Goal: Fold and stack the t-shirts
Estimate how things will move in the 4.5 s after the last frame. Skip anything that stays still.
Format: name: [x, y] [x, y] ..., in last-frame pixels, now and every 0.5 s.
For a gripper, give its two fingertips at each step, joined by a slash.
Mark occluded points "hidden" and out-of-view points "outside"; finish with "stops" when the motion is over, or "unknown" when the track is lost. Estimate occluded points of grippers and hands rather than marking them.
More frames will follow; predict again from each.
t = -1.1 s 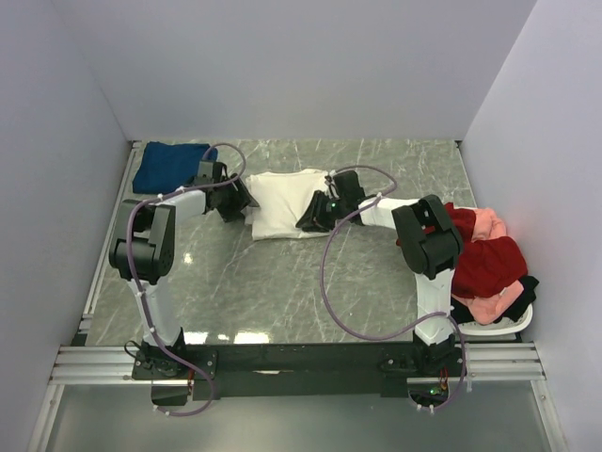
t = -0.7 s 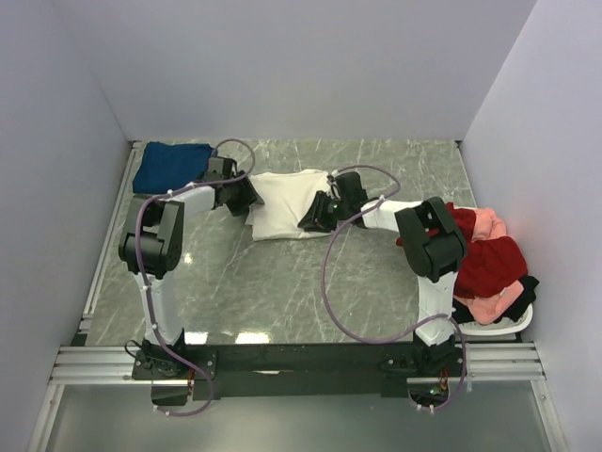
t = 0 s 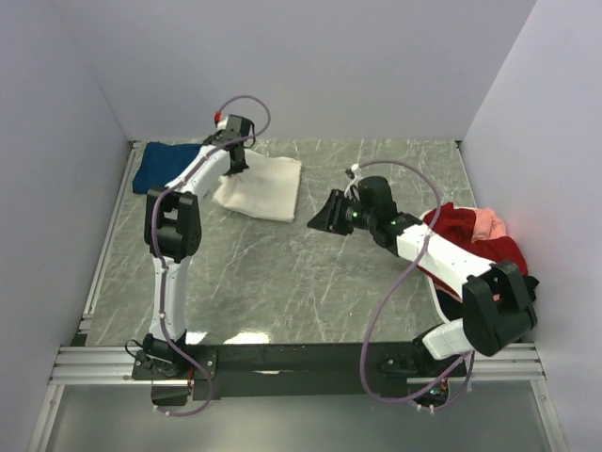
folded white t-shirt: [260, 186] [211, 166] [202, 162] [194, 158] [185, 157] [173, 159] [168, 162] stops
robot's left gripper: [232, 172]/[232, 172] [186, 147]/[186, 147] [179, 143]/[179, 143] [167, 128]/[167, 128] [152, 130]/[152, 130] [128, 153]/[142, 149] [135, 146]/[159, 127] [233, 210]/[260, 198] [264, 249]/[292, 246] unknown
robot's right gripper: [308, 224]/[314, 226] [312, 249]/[319, 250] [313, 251]/[320, 252] [313, 253]/[320, 254] [312, 257]/[319, 258] [308, 259]/[319, 260] [305, 250]/[325, 251] [312, 237]/[334, 237] [331, 242]/[354, 245] unknown

